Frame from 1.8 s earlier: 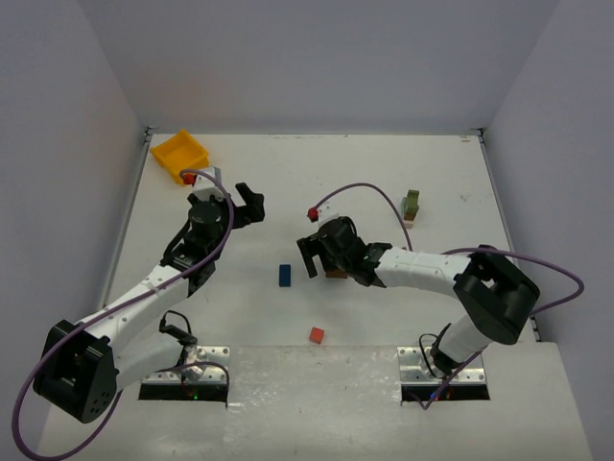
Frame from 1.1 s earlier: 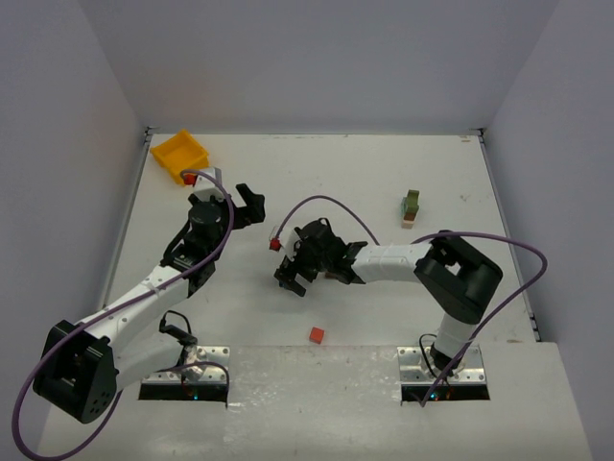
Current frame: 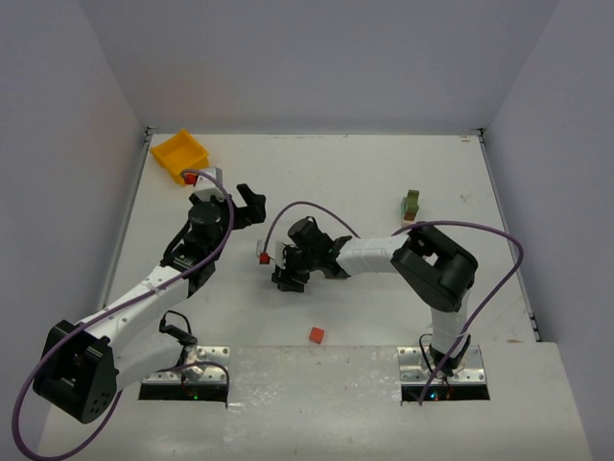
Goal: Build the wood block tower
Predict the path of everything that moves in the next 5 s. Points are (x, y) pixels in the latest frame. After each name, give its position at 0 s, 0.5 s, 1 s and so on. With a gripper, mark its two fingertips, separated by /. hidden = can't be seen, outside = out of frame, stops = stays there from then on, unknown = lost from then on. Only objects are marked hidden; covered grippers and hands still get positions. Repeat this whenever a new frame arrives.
blue rectangular block: (285, 276) hidden (390, 192) (400, 192) (412, 193) stops
robot's right gripper: (281, 289)/(283, 272) (297, 253)/(300, 236) (385, 202)/(390, 185) (415, 203)/(418, 185) (414, 200)/(416, 184) (414, 203)/(415, 188) stops

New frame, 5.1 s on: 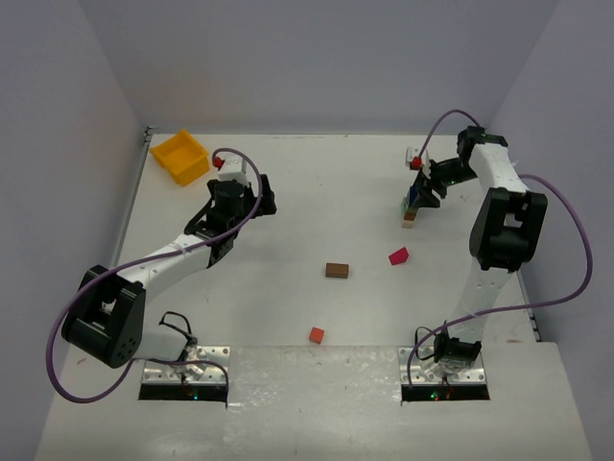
robot's left gripper: (240, 194)/(272, 194) (240, 194)/(272, 194) (240, 195)/(272, 194) (240, 195)/(272, 194) (238, 193)/(270, 192) (229, 198)/(262, 193) stops
robot's right gripper: (412, 205)/(413, 190) (412, 207)/(413, 190) (411, 211)/(414, 185) (411, 210)/(415, 184) (406, 198)/(421, 170) (353, 179)/(381, 163) (319, 251)/(351, 243) (318, 259)/(349, 259) (325, 263)/(352, 266) (330, 265)/(349, 266) (326, 207)/(340, 194)

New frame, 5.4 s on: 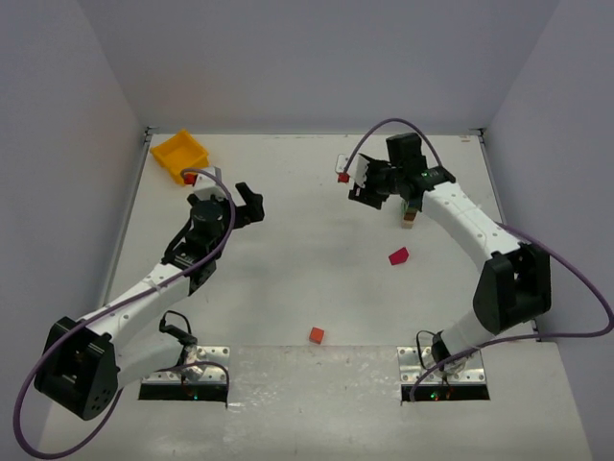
robot's right gripper: (357, 197)/(362, 178) (409, 191)/(410, 173) (412, 197)/(412, 180) stops

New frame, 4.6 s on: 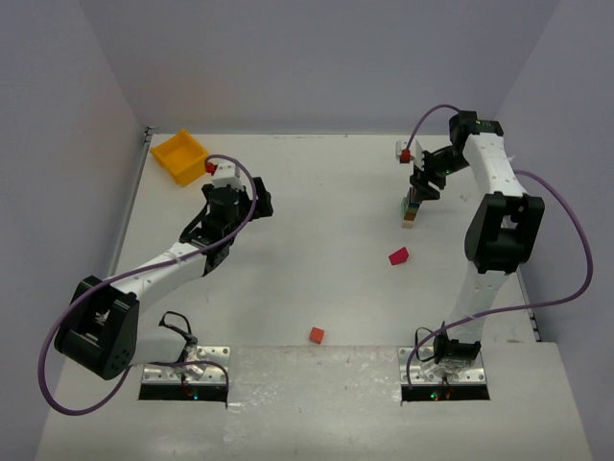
robot's right gripper: (413, 199)/(415, 183) (413, 199)/(414, 183) (412, 200)/(413, 184) (412, 201)/(413, 184) (412, 203)/(414, 181) (411, 202)/(414, 175) (401, 191)/(411, 159) (372, 171)/(404, 161) (360, 224)/(391, 218) (356, 249)/(385, 244) (317, 334)/(329, 305)

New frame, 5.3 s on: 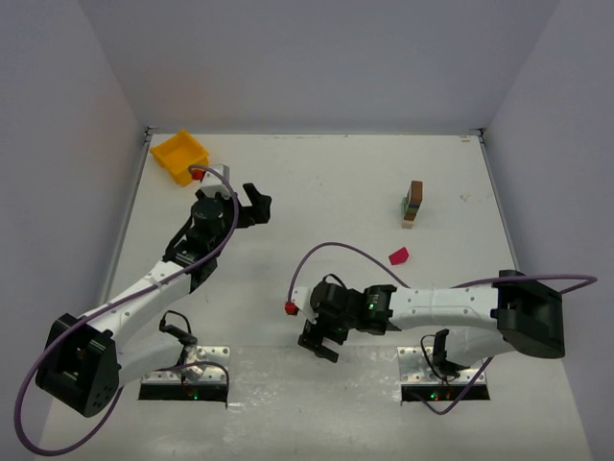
robot's right gripper: (316, 354)/(327, 322) (313, 348)/(322, 325) (315, 337)/(318, 329) (332, 226)/(340, 223) (410, 181)/(418, 182) (417, 187)/(425, 188) stops

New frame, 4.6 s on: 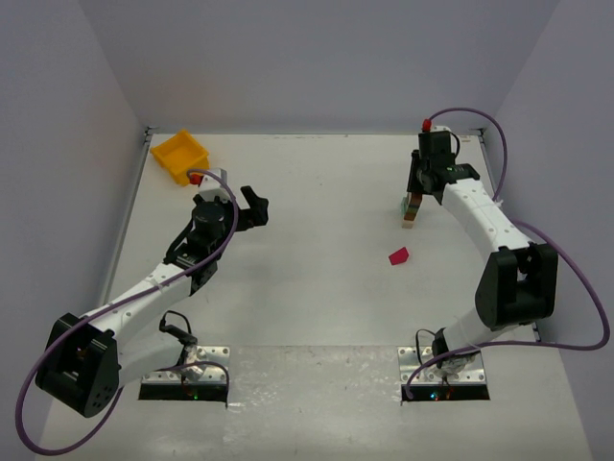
crimson triangular block: (398, 256) (398, 256) (398, 256) (398, 256) (398, 256) (398, 256) (398, 256) (398, 256) (395, 256) (404, 263) (420, 259)
robot's left gripper: (235, 202)/(266, 200) (235, 202)/(266, 200) (235, 202)/(266, 200) (235, 203)/(266, 200) (235, 203)/(266, 200) (235, 201)/(266, 199) (235, 201)/(267, 200) (239, 202)/(270, 201) (248, 199)/(277, 203) (218, 184)/(251, 177) (210, 193)/(242, 182)
robot's right gripper: (415, 185)/(424, 186) (414, 183)/(424, 185) (413, 182)/(424, 184) (406, 180)/(433, 185) (415, 180)/(450, 189) (398, 252)/(429, 261) (385, 255)/(410, 262) (388, 255)/(408, 261) (392, 254)/(399, 257) (400, 259)/(407, 261) (425, 256)/(432, 256)

